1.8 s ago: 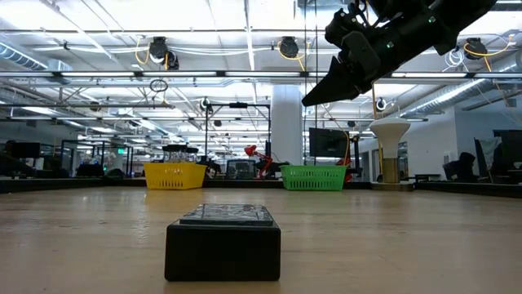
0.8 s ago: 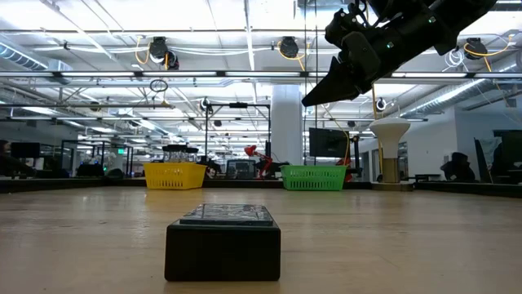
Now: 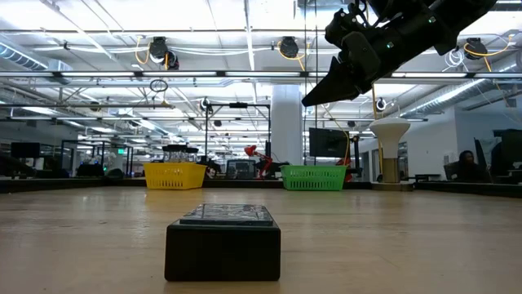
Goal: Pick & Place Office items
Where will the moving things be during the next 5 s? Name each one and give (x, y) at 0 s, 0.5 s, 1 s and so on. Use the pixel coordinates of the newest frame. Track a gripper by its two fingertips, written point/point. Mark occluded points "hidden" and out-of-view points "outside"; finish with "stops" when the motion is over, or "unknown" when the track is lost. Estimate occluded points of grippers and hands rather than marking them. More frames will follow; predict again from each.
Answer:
black rectangular box: (223, 243) (223, 243) (223, 243) (223, 243) (238, 244) (275, 220) (296, 192) (294, 187) (285, 191) stops
robot's left gripper: outside outside (162, 71)/(161, 70) (192, 109)/(143, 99) (274, 191)/(161, 214) (284, 218)/(249, 230) (310, 184)/(311, 188) (282, 191)/(288, 197) (233, 141)/(234, 141) (194, 119)/(194, 118) (194, 120)/(194, 119)
robot's right gripper: (302, 102)/(302, 102) (302, 102)/(302, 102) (301, 98)/(301, 98) (298, 89)/(298, 89) (299, 89)/(299, 89) (300, 84)/(300, 84) (300, 84)/(300, 84) (303, 91)/(303, 91) (289, 91)/(289, 91) (281, 115)/(282, 115) (292, 139)/(296, 141)

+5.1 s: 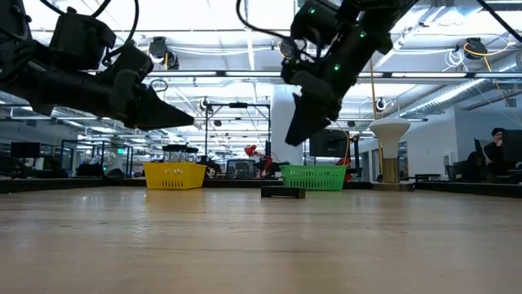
black rectangular box: (283, 192) (281, 192) (278, 192) (278, 192) (294, 154) (313, 145) (325, 158) (321, 176) hidden hidden hidden
robot's right gripper: (290, 143)/(295, 145) (274, 188)/(284, 189) (269, 171)/(281, 174) (272, 192)/(284, 191) (278, 183)/(284, 183) (311, 136)/(321, 137) (315, 157)/(325, 158) (317, 163)/(330, 164) (319, 143)/(329, 144) (361, 123)/(361, 123) outside

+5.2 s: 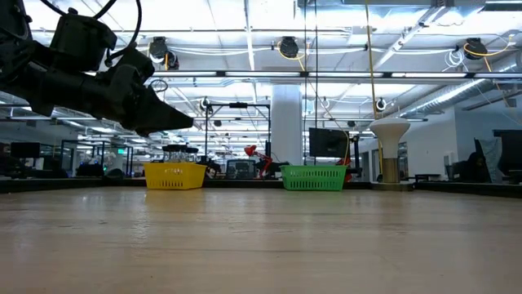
pink hourglass: hidden hidden hidden hidden (337, 116) (261, 137) (235, 156) (236, 163) stops
robot's left gripper: (193, 122)/(193, 121) (193, 123)/(193, 122) (192, 128)/(191, 127) (190, 130)/(190, 129) (178, 125)/(177, 124) (175, 110)/(175, 108) (175, 112)/(175, 110) (174, 115)/(174, 114) (182, 113)/(181, 111) (206, 106)/(207, 103) (231, 127)/(241, 121)
robot's right gripper: outside outside outside outside (412, 103)/(416, 110) (249, 138)/(255, 141) (232, 157)/(238, 158) (223, 154)/(230, 155) (236, 116)/(242, 116) (288, 114)/(288, 114) (311, 90)/(311, 90)

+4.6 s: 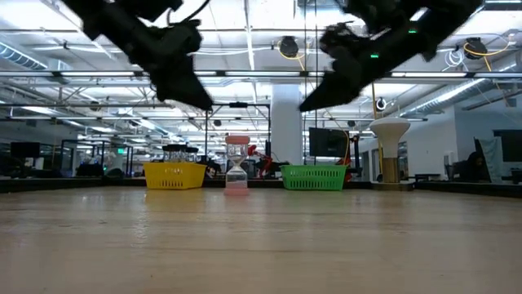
pink hourglass: (237, 166) (237, 166) (237, 166) (237, 166) (227, 147) (160, 114) (149, 123) (153, 139) (158, 156) (159, 162) (159, 164)
robot's left gripper: (208, 110)/(209, 107) (235, 130)/(246, 126) (236, 143)/(250, 145) (238, 147)/(251, 148) (242, 147)/(249, 148) (164, 97)/(171, 96) (155, 124)/(164, 123) (163, 136)/(173, 136) (163, 145)/(174, 145) (159, 143)/(172, 144) (159, 114)/(166, 112)
robot's right gripper: (295, 109)/(295, 110) (313, 91)/(313, 91) (312, 91)/(312, 91) (312, 91)/(312, 91) (312, 91)/(312, 91) (312, 92)/(312, 92) (312, 91)/(312, 91) (312, 91)/(312, 91) (312, 91)/(312, 91) (312, 91)/(312, 91) (312, 82)/(312, 82)

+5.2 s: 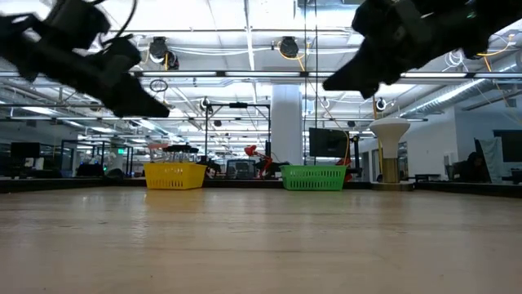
small purple container with white lid: hidden hidden hidden hidden hidden (323, 123) (339, 169) (335, 180) (331, 189) stops
robot's left gripper: (170, 113)/(171, 110) (168, 108)/(168, 107) (187, 128)/(187, 128) (187, 137)/(187, 137) (185, 141)/(185, 141) (183, 145)/(183, 145) (182, 146)/(183, 146) (182, 146)/(183, 146) (183, 146)/(184, 146) (190, 141)/(191, 141) (248, 146)/(248, 146)
robot's right gripper: (320, 82)/(320, 82) (423, 77)/(418, 82) outside outside outside (334, 122)/(332, 128) (352, 170)/(347, 168) (352, 181)/(347, 178) (338, 187)/(333, 184) (319, 135)/(315, 135) (322, 126)/(322, 126)

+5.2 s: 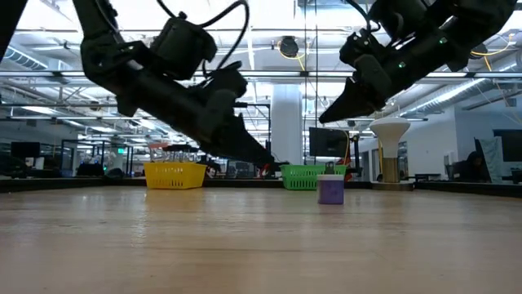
small purple container with white lid: (331, 189) (331, 189) (331, 189) (334, 184) (240, 111) hidden hidden hidden hidden hidden hidden
robot's left gripper: (270, 161)/(270, 161) (311, 161)/(319, 156) (335, 175)/(349, 173) (346, 184)/(353, 184) (273, 124)/(269, 119) outside outside outside outside outside (157, 67)/(157, 67)
robot's right gripper: (319, 120)/(319, 120) (319, 120)/(319, 120) (319, 120)/(319, 120) (320, 121)/(320, 121) (321, 123)/(321, 123) (319, 120)/(319, 120) (319, 120)/(319, 120) (319, 120)/(319, 120) (319, 120)/(319, 120) (317, 116)/(317, 116) (325, 97)/(325, 97)

